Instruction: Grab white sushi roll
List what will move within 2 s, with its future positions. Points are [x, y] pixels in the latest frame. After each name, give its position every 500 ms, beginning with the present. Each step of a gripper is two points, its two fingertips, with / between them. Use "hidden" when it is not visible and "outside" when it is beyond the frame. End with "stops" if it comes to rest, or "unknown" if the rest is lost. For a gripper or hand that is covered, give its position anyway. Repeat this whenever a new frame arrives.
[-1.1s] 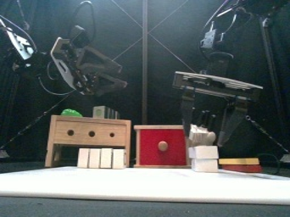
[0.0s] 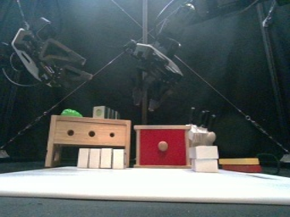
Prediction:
robot's left gripper: [89, 75]/[80, 59] [88, 75]/[79, 59] [81, 73]/[70, 57] [67, 80]/[59, 65] [66, 82]/[60, 69]
robot's right gripper: [133, 100]/[149, 106] [109, 127]/[122, 129] [107, 145]/[120, 144] [104, 140]/[117, 139] [106, 154]/[117, 151]

